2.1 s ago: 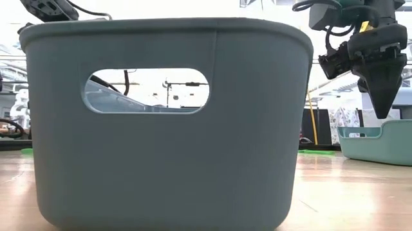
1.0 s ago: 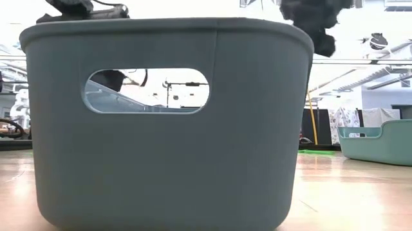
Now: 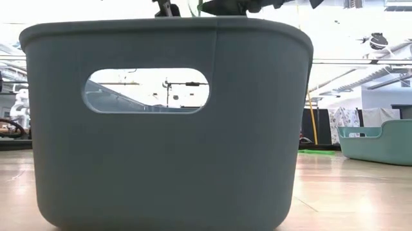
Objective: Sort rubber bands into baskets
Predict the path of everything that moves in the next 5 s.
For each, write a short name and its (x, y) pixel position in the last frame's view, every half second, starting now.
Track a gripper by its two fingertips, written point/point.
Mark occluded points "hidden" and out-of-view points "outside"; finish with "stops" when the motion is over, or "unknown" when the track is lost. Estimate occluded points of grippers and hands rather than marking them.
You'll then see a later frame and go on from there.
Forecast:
green rubber band: (195, 6) (195, 5) (220, 18) (286, 53) (360, 81) (384, 114) (376, 121) hidden hidden hidden hidden
left gripper: (188, 1)/(191, 3) outside outside outside (144, 98)/(153, 94) (127, 117)/(137, 114) (110, 140)/(122, 139) (102, 147)/(114, 147) (107, 129)/(116, 129) (116, 104)/(121, 104) (130, 75)/(133, 74)
right gripper: (197, 7)/(203, 2) (196, 1)/(199, 0) (222, 12)/(225, 12) (283, 44)/(286, 44) (346, 81)/(350, 81) (377, 112)/(382, 111) (379, 118)/(385, 118) (380, 112)/(386, 112) (343, 81)/(349, 84) (296, 43)/(302, 50) (250, 11)/(255, 22)

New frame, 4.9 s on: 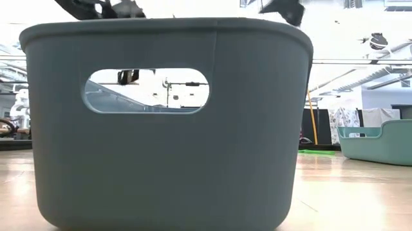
green rubber band: hidden hidden (183, 15) hidden hidden hidden (374, 105) (382, 110) (389, 115) hidden hidden
left gripper: (122, 85)/(126, 84) (160, 34)/(162, 35) (182, 3)/(183, 7) (180, 2)/(181, 12) (179, 1)/(179, 16) (153, 51)/(161, 56) (180, 127)/(194, 124) (187, 139)/(201, 138) (193, 149)/(205, 149) (195, 150)/(203, 150) (197, 150)/(201, 150)
right gripper: (259, 12)/(264, 23) (216, 7)/(219, 19) (191, 7)/(193, 18) (193, 13)/(194, 20) (194, 20)/(196, 22) (282, 58)/(286, 58) (362, 107)/(367, 107) (372, 115)/(377, 114) (378, 119)/(383, 118) (366, 104)/(371, 103) (354, 90)/(359, 90)

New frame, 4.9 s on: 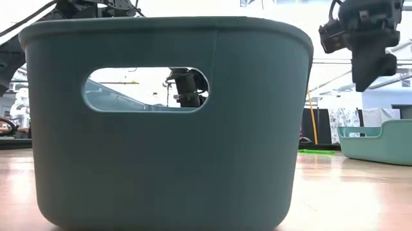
green rubber band: hidden hidden hidden hidden hidden hidden (391, 104) (383, 114) hidden hidden hidden
left gripper: (196, 150)/(200, 150) (201, 136)/(205, 136) (212, 55)/(216, 55) (223, 44)/(227, 44) (234, 33)/(237, 33) (204, 40)/(215, 38) (164, 47)/(177, 46) (137, 51)/(150, 50) (126, 54)/(139, 53) (120, 55)/(133, 53) (118, 55)/(131, 53)
right gripper: (357, 92)/(362, 92) (333, 79)/(337, 78) (268, 13)/(274, 29) (256, 20)/(260, 30) (244, 27)/(247, 31) (275, 49)/(278, 51) (366, 88)/(370, 88) (377, 108)/(383, 108) (381, 116)/(388, 116) (352, 102)/(360, 103) (316, 96)/(324, 98)

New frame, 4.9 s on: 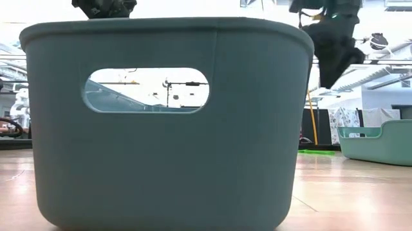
green rubber band: (319, 152) (319, 152) (319, 152) (320, 149) (327, 122) (354, 87) (383, 105) hidden hidden hidden hidden
left gripper: (116, 55)/(129, 53) (126, 55)/(138, 53) (130, 55)/(143, 53) (130, 55)/(143, 53) (128, 55)/(141, 53) (128, 57)/(140, 56) (141, 68)/(149, 66) (153, 76)/(159, 74) (159, 76)/(164, 74) (162, 74)/(168, 72) (165, 73)/(171, 70)
right gripper: (321, 87)/(329, 89) (293, 132)/(305, 133) (297, 146)/(309, 146) (304, 148)/(311, 147) (312, 120)/(316, 119) (336, 86)/(341, 86) (369, 102)/(375, 102) (379, 114)/(389, 114) outside outside outside

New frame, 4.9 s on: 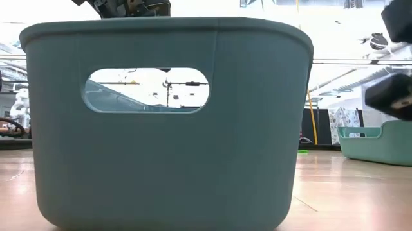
left gripper: (165, 73)/(171, 70) (165, 73)/(171, 70) (165, 73)/(171, 70) (165, 73)/(171, 70) (165, 73)/(171, 70) (165, 73)/(171, 70) (165, 73)/(171, 70) (167, 72)/(172, 69) (168, 71)/(173, 69) (147, 82)/(152, 78) (123, 106)/(132, 103)
right gripper: outside outside outside outside outside outside outside outside (382, 97)/(388, 97) (375, 97)/(381, 98) (318, 53)/(323, 60)

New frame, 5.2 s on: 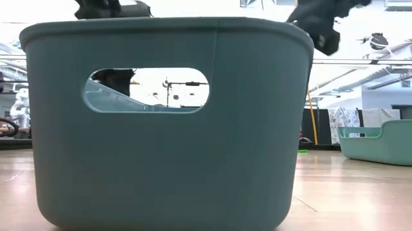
green rubber band: hidden hidden hidden hidden hidden (194, 9) (205, 8) (211, 7) (236, 18) (321, 64) hidden
left gripper: (116, 118)/(129, 116) (133, 139)/(146, 137) (135, 150)/(142, 150) (140, 133)/(145, 133) (142, 81)/(145, 80) (192, 0)/(194, 1) outside outside (186, 16)/(193, 17) (117, 86)/(141, 88) (98, 110)/(117, 112)
right gripper: (283, 24)/(288, 35) (275, 12)/(281, 19) (276, 13)/(281, 20) (272, 21)/(278, 28) (264, 26)/(270, 33) (221, 7)/(225, 13) (203, 5)/(205, 9) (208, 9)/(210, 12) (232, 23)/(234, 25) (317, 71)/(321, 70) (345, 89)/(351, 88)

